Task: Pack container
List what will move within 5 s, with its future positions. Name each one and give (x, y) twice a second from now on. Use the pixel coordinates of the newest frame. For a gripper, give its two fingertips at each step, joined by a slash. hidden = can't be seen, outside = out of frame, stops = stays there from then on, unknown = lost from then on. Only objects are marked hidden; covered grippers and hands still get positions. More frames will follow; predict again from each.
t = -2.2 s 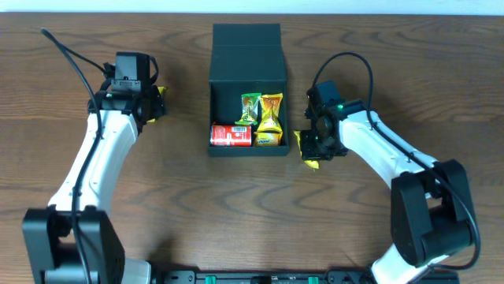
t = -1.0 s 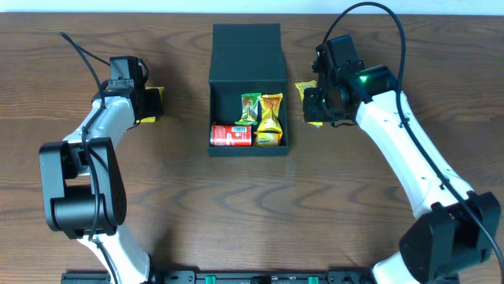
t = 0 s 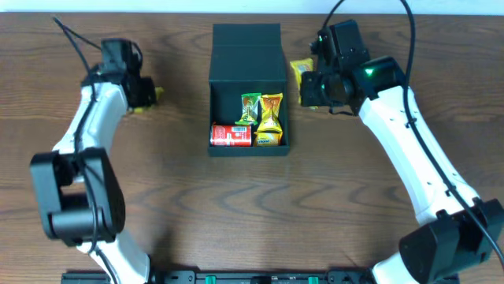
yellow candy packet: (306, 83) (251, 93) (229, 103) (228, 104) hidden hidden (229, 110) stops
yellow and brown candy packet: (146, 100) (143, 114) (143, 114) (143, 114) (143, 114) (143, 114) (143, 114) (143, 114) (142, 115) (138, 110) (158, 95)
robot's left gripper: (138, 92)/(139, 92) (122, 74)/(123, 73) (121, 74)/(122, 74) (119, 75)/(120, 75) (119, 75)/(119, 75) (119, 75)/(119, 75) (117, 75)/(117, 75) (126, 99)/(137, 98) (133, 105)/(152, 110) (140, 108)/(147, 110) (137, 59)/(141, 59)
robot's right gripper: (307, 91)/(307, 91) (248, 103)/(248, 103) (236, 107)/(236, 107) (235, 113)/(235, 113) (238, 115)/(238, 115) (241, 116)/(241, 116) (232, 94)/(241, 93) (272, 65)/(272, 65) (347, 40)/(347, 40) (346, 37)/(346, 37) (350, 41)/(350, 41)

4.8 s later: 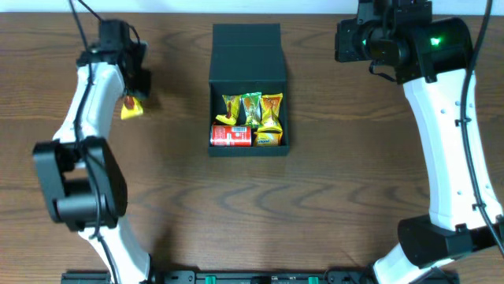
yellow and brown candy packet: (134, 100) (195, 87) (219, 100) (223, 110) stops
robot's left gripper: (130, 82)/(137, 83) (202, 66)/(206, 67) (221, 86)/(225, 86) (222, 98)/(226, 98) (214, 94)/(238, 97) (212, 27)/(231, 29) (90, 47)/(91, 47) (105, 70)/(106, 70) stops
robot's right gripper: (346, 37)/(346, 37) (388, 48)/(388, 48) (428, 54)/(428, 54) (428, 54)/(428, 54) (428, 55)/(428, 55) (414, 50)/(414, 50) (252, 100)/(252, 100) (230, 115)/(230, 115) (222, 121)/(222, 121) (233, 118)/(233, 118) (229, 109)/(229, 109)

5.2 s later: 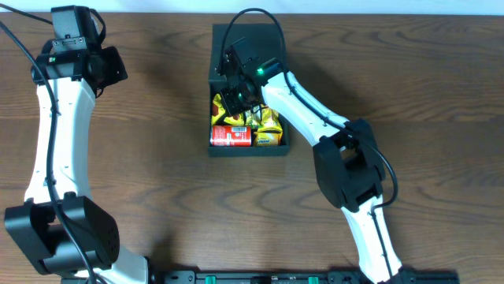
robot's left gripper: (104, 71)/(107, 70) (104, 71)/(107, 70) (104, 70)/(107, 69) (104, 69)/(107, 68) (104, 69)/(107, 68) (108, 67)/(109, 66) (178, 69)/(178, 69) (208, 44)/(208, 44) (208, 54)/(208, 54) stops
robot's right gripper: (230, 106)/(230, 106) (237, 111)/(237, 111) (233, 91)/(233, 91) (224, 112)/(224, 112) (226, 125)/(226, 125) (251, 59)/(251, 59) (290, 55)/(290, 55) (295, 46)/(295, 46) (302, 61)/(302, 61) (290, 62)/(290, 62) (285, 66)/(285, 66)

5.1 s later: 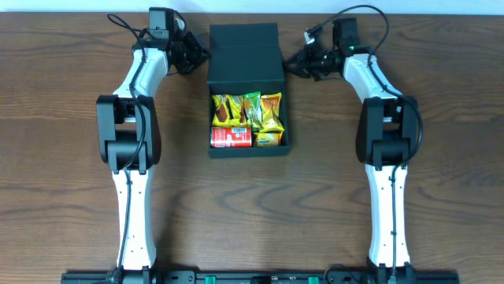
dark box with hinged lid: (247, 92) (247, 92) (247, 91) (248, 88) (248, 78) (247, 76) (248, 95) (248, 115) stops
robot's left gripper: (209, 54)/(210, 53) (203, 57)/(204, 57) (198, 57)/(198, 57) (213, 61)/(213, 61) (218, 44)/(218, 43) (220, 40)/(220, 40) (224, 45)/(225, 45) (214, 54)/(214, 54) (174, 31)/(175, 31) (187, 33)/(188, 33) (176, 20)/(177, 20)
robot's right gripper: (282, 64)/(282, 64) (278, 64)/(278, 64) (278, 64)/(278, 64) (277, 63)/(277, 63) (276, 50)/(276, 50) (280, 37)/(280, 37) (297, 26)/(297, 26) (298, 26)/(298, 26) (299, 13)/(299, 13) outside (357, 7)/(357, 7)

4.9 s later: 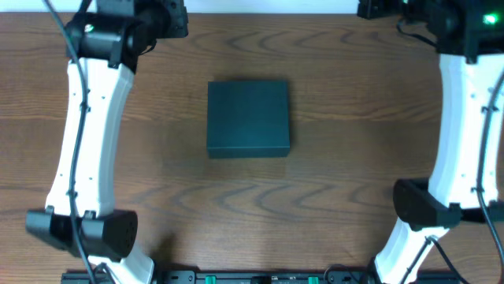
robot's left gripper: (176, 12)/(177, 12) (231, 98)/(232, 99) (175, 145)/(192, 151) (152, 155)/(201, 173) (111, 144)/(166, 150) (73, 188)/(118, 169) (90, 205)/(129, 186) (101, 206)/(139, 190) stops
robot's right gripper: outside (375, 58)/(375, 58) (369, 147)/(396, 137) (356, 162)/(408, 143) (356, 162)/(408, 143) (357, 162)/(409, 143) (357, 161)/(409, 143) (357, 163)/(409, 145) (400, 206)/(466, 184) (407, 244)/(472, 229) (355, 181)/(402, 173)

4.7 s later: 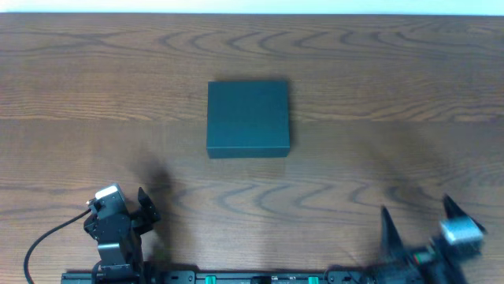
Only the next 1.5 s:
robot's right gripper: (383, 204)/(441, 194) (347, 183)/(390, 176) (342, 187)/(383, 179) (342, 187)/(383, 179)

